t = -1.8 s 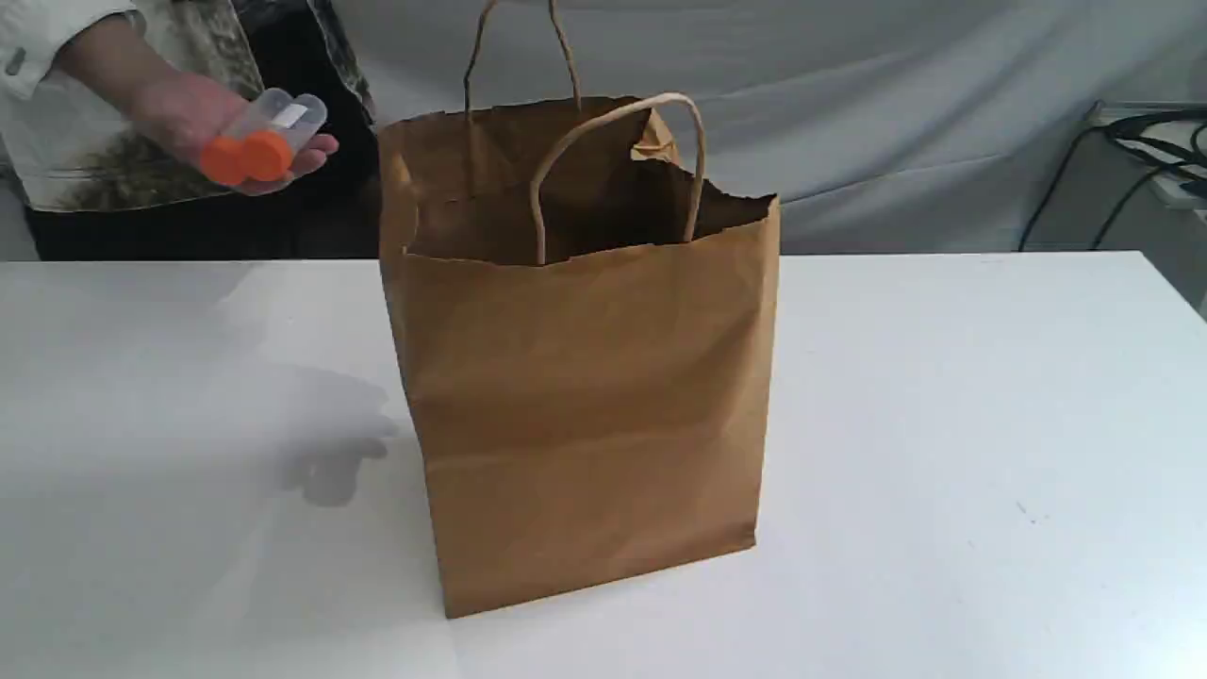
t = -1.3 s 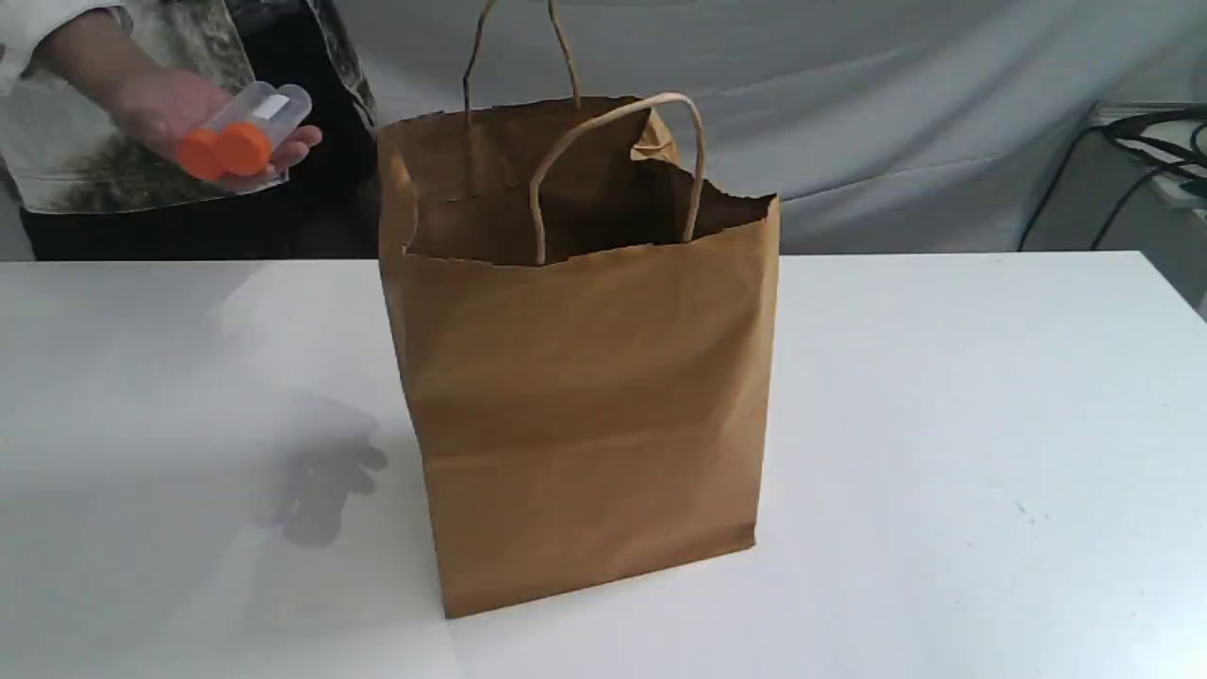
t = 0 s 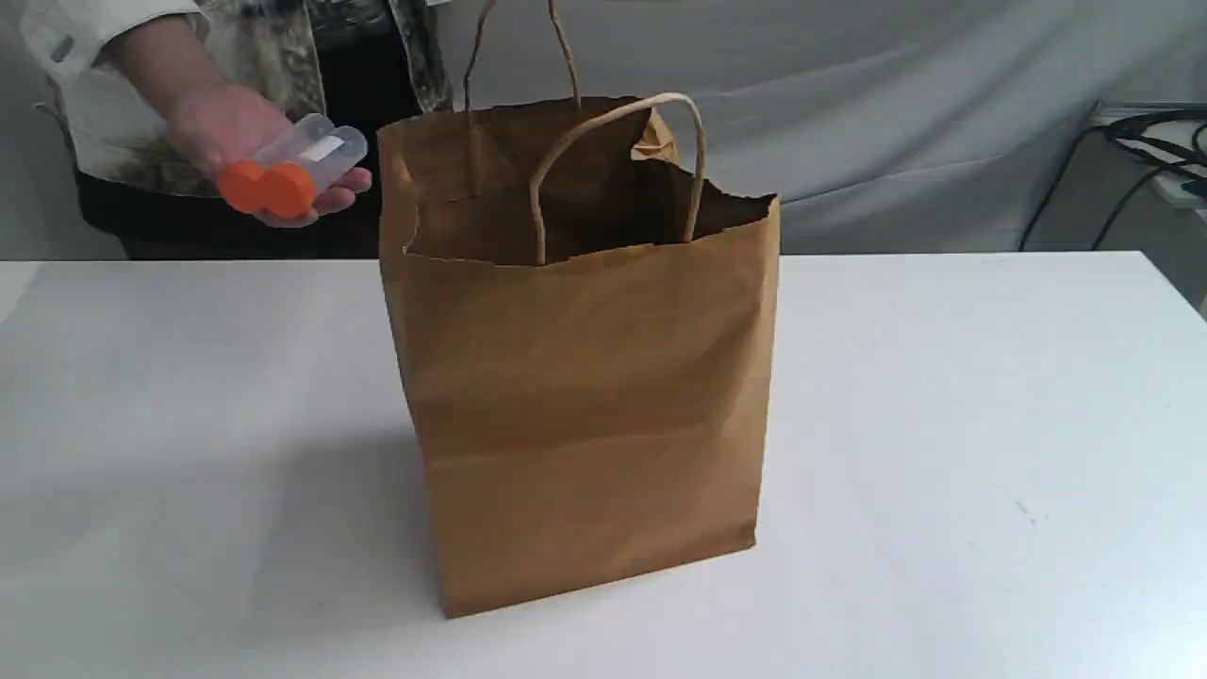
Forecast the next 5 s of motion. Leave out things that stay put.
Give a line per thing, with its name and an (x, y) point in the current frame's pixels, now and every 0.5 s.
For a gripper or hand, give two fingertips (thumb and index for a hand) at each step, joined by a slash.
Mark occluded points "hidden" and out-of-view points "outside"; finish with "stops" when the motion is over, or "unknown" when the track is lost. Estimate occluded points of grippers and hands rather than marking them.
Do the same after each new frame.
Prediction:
clear tube with orange cap: (274, 160) (278, 149) (276, 157) (289, 158) (293, 170) (286, 185) stops
clear tube with orange cap: (313, 172) (318, 158) (319, 161) (331, 161) (335, 172) (329, 191) stops
left gripper: outside outside outside outside (362, 63)/(375, 46) (415, 136)/(432, 112) (445, 139)/(459, 116) (464, 178)/(479, 156) (473, 220)/(489, 198) (458, 218)/(468, 199) (458, 216)/(468, 197)
hand on the left: (241, 200)/(315, 215) (245, 188)/(321, 201) (248, 198)/(328, 206) (261, 199)/(344, 206) (269, 211)/(349, 217) (264, 224)/(343, 234) stops

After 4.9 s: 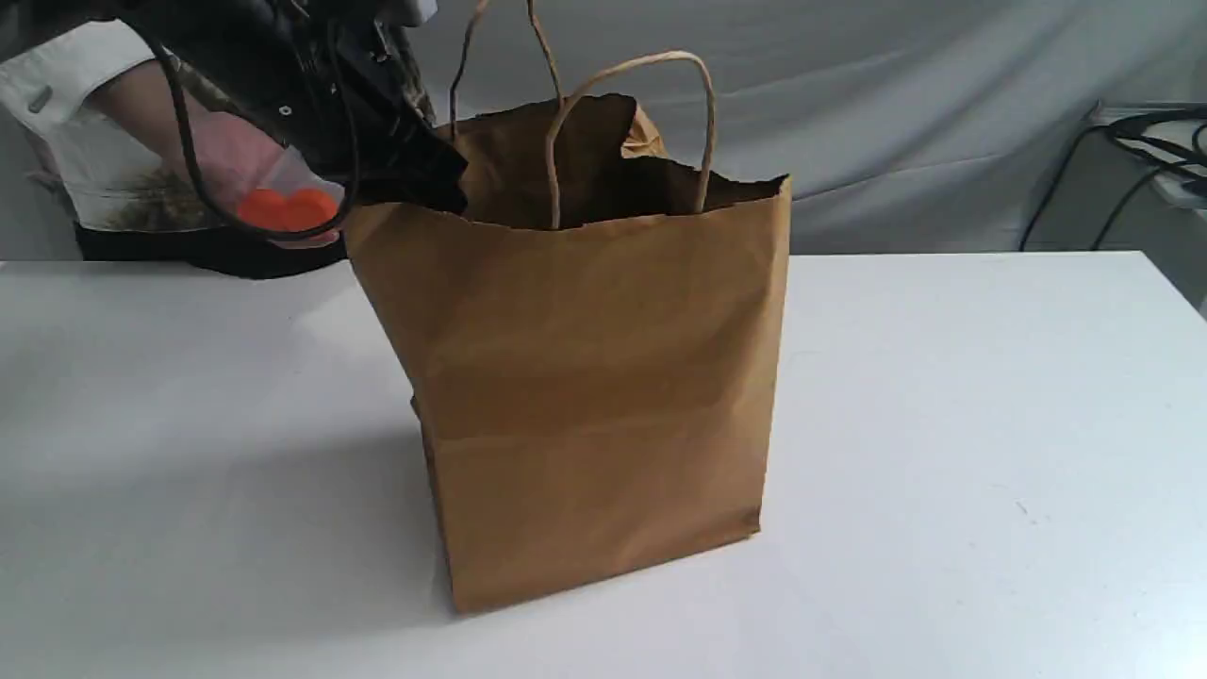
brown paper bag: (581, 347) (581, 349) (586, 347) (595, 343) (601, 340) (605, 338) (615, 328) (581, 381) (632, 368) (685, 307) (674, 311)
clear tube with orange cap: (277, 187) (277, 187) (278, 187) (280, 187) (281, 188) (281, 191) (283, 191) (279, 194) (336, 0) hidden hidden
clear tube with orange cap: (323, 189) (324, 189) (325, 189) (326, 190) (326, 192) (326, 196) (326, 198) (321, 202) (390, 0) hidden hidden
left gripper: (458, 215)/(468, 196) (458, 217)/(468, 198) (462, 215)/(471, 197) (468, 213)/(476, 194) (473, 211)/(480, 192) (475, 209)/(483, 192) (481, 198)/(490, 183) (460, 196)/(481, 147) (471, 192)/(519, 132) (494, 192)/(532, 128) (489, 194)/(524, 132)
right gripper: outside outside outside outside (715, 118)/(718, 154) (707, 102)/(711, 134) (700, 100)/(703, 128) (673, 70)/(677, 107) (694, 9)/(698, 40) outside outside
hand on the left: (256, 226)/(336, 236) (258, 226)/(337, 236) (259, 226)/(338, 236) (260, 226)/(339, 236) (260, 227)/(338, 237) (260, 228)/(336, 240) (260, 230)/(338, 241) (256, 228)/(328, 243) outside outside (531, 60)/(578, 49)

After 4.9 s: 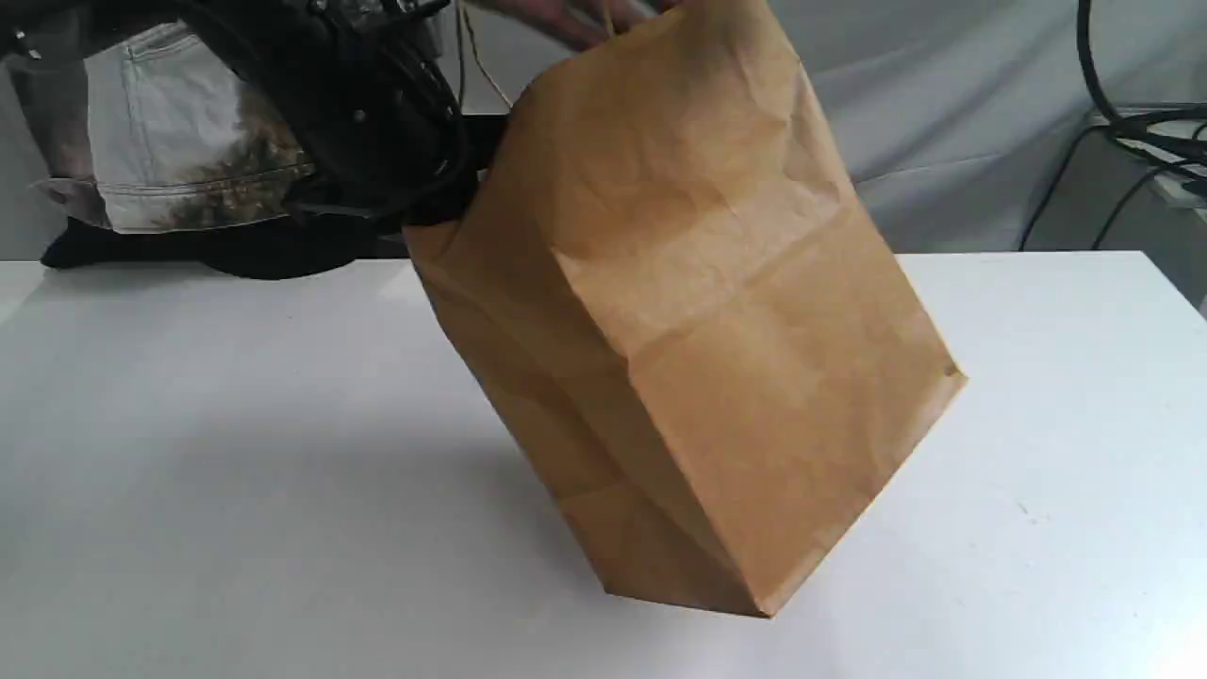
brown paper bag: (681, 307) (647, 324) (553, 253) (553, 275) (537, 298) (525, 306) stops
left gripper: (494, 192)/(532, 128) (468, 200)/(494, 147) (430, 102)/(471, 23) (447, 124)/(493, 27) (467, 141)/(497, 48) (455, 94)/(465, 60) outside outside outside outside outside
right gripper: outside outside (720, 111)/(724, 141) (734, 183)/(738, 210) (709, 142)/(715, 173) (696, 124)/(707, 151) (738, 59)/(743, 90) outside outside outside outside
hand on the left: (596, 41)/(653, 23) (270, 136)/(279, 155) (211, 202)/(223, 232) (211, 219)/(220, 247) (222, 234)/(230, 261) (219, 237)/(228, 265) (216, 239)/(227, 269) (202, 248)/(194, 268) (176, 248)/(156, 260) (174, 218)/(155, 228) (192, 173)/(177, 184)

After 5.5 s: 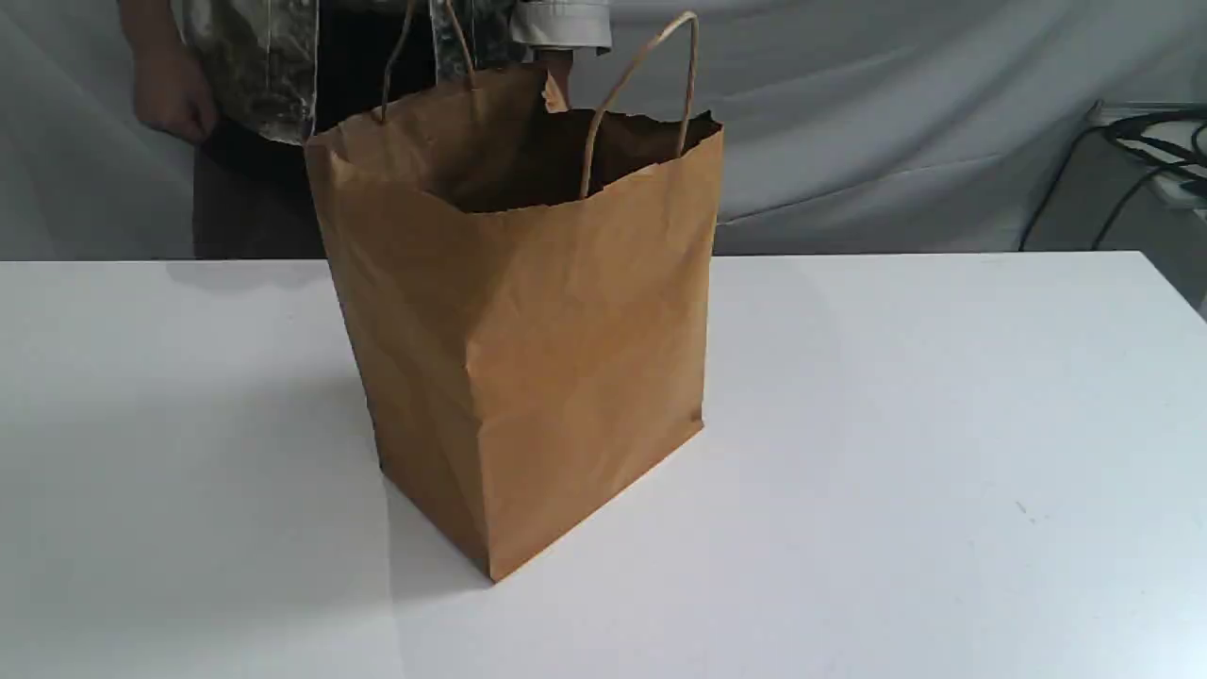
hand on the left: (211, 128)/(200, 140) (224, 131)/(211, 144) (206, 151)/(189, 153) (211, 151)/(196, 155) (217, 149)/(202, 153) (218, 150)/(202, 153) (232, 147)/(216, 150) (229, 149)/(213, 151) (234, 142)/(219, 147) (224, 134)/(211, 140) (224, 136)/(211, 141)

